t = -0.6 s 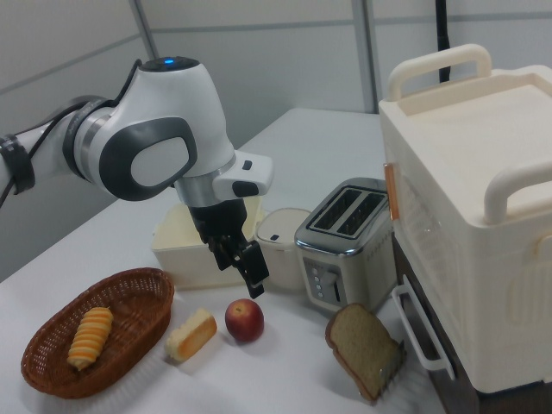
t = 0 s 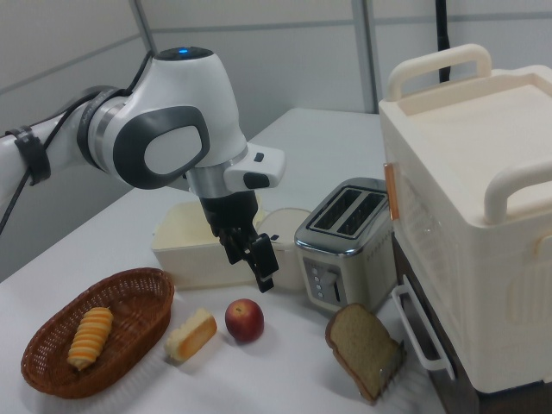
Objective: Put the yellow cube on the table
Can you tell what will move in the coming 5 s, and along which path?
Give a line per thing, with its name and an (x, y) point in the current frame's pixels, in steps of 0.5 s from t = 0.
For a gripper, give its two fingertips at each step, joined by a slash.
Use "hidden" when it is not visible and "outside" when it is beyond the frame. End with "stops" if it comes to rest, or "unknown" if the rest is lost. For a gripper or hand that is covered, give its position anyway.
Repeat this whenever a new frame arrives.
yellow cube: hidden hidden hidden hidden hidden hidden hidden hidden (303, 387) (279, 391) (256, 394)
gripper: (267, 289)/(239, 263) (268, 295)/(240, 269) (304, 365)/(288, 320) outside/(350, 410) outside outside outside outside (311, 377)/(296, 351) (241, 346)/(226, 330) (246, 354)/(228, 338)

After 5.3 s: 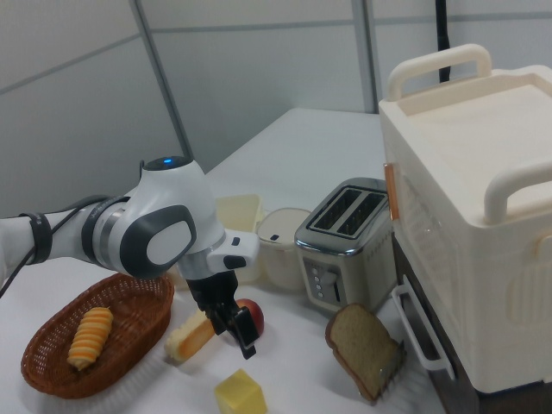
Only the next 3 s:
gripper: (250, 355)/(224, 333) (257, 341)/(231, 320) (289, 304)/(259, 279) (266, 286)/(237, 255) (249, 283)/(219, 256) (253, 285)/(223, 260) (253, 284)/(223, 260)

